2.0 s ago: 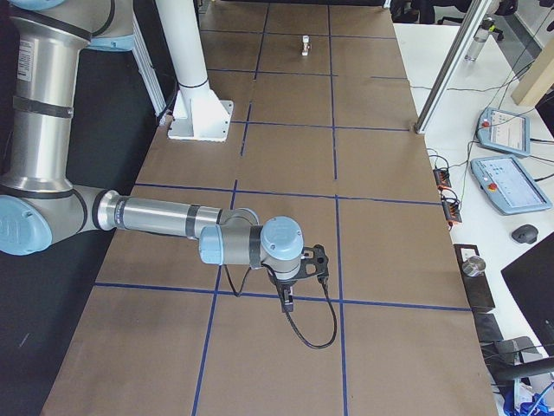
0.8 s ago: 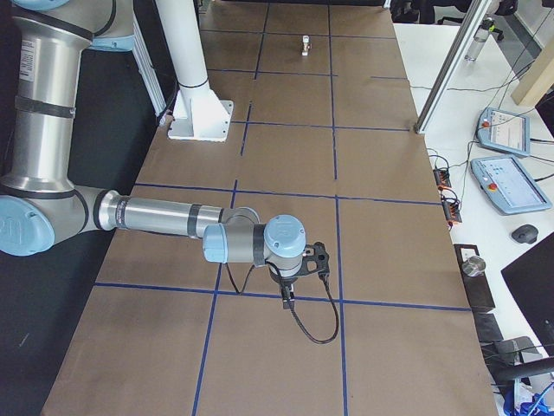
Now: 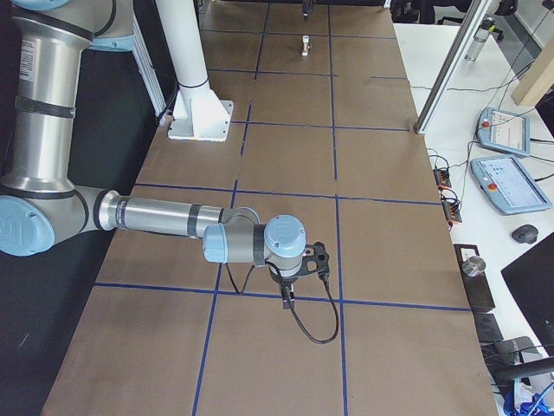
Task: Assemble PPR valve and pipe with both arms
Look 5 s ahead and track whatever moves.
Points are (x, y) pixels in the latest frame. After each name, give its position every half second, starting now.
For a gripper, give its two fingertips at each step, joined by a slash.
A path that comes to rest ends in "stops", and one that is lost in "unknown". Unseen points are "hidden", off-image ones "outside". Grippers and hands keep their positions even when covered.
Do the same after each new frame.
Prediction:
white PPR valve: (306, 45) (306, 45) (306, 45) (306, 45) (306, 45) (306, 45) (306, 45) (306, 45) (312, 45) (319, 44) (315, 61)
robot's left gripper: (316, 16)/(311, 22) (313, 35)/(310, 42) (312, 37)/(309, 45) (312, 36)/(308, 44) (311, 36)/(308, 44) (310, 40)/(309, 45) (311, 40)/(309, 44) (311, 40)/(310, 43) (314, 37)/(313, 40) (322, 37)/(322, 40) (319, 48)/(320, 51)

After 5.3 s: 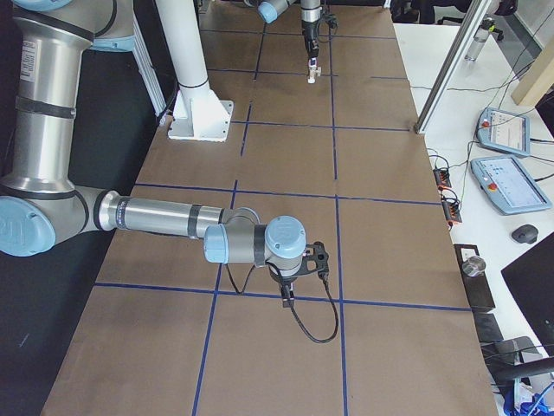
white PPR valve: (313, 72) (308, 87) (304, 102) (299, 117) stops
robot's left gripper: (315, 65)/(317, 68) (314, 92)/(317, 96) (304, 107)/(307, 111) (301, 109)/(303, 114) (300, 107)/(304, 115) (298, 97)/(304, 108) (302, 73)/(302, 84) (315, 39)/(310, 49) (318, 4)/(312, 12) outside outside
robot's right gripper: (282, 268)/(286, 298) (282, 268)/(286, 298) (281, 268)/(286, 299) (281, 269)/(286, 299) (281, 269)/(286, 299) (281, 269)/(285, 299) (281, 269)/(286, 299) (283, 267)/(287, 298) (283, 267)/(288, 297) (289, 253)/(293, 282) (295, 228)/(298, 253)

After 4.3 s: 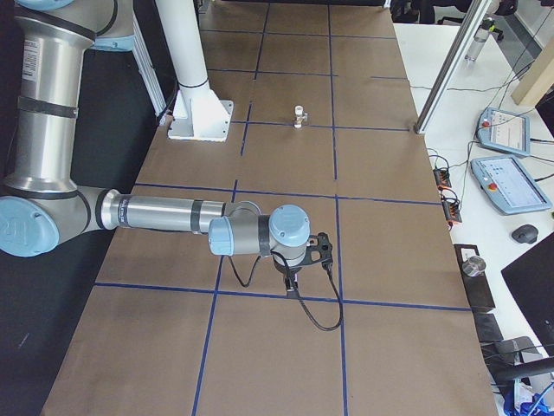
small metal pipe fitting: hidden hidden hidden hidden hidden hidden (303, 213) (306, 166) (308, 119) (306, 101) (302, 99)
robot's right gripper: (286, 261)/(290, 291) (295, 234)/(298, 261) (296, 219)/(299, 242) (294, 222)/(297, 244) (292, 225)/(295, 245) (294, 230)/(295, 237) (303, 213)/(304, 220) (315, 159)/(315, 165) (311, 109)/(309, 114) (306, 93)/(304, 97) (302, 96)/(299, 100)

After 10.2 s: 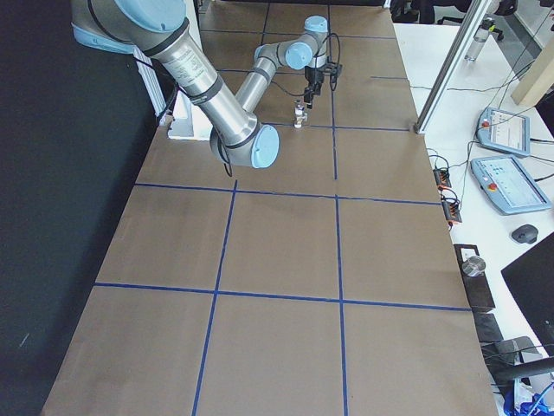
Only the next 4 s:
robot's right gripper: (318, 97)/(310, 109) (344, 121)/(341, 137) (350, 172)/(355, 193) (329, 229)/(338, 256) (286, 268)/(290, 300) (279, 272)/(282, 304) stops

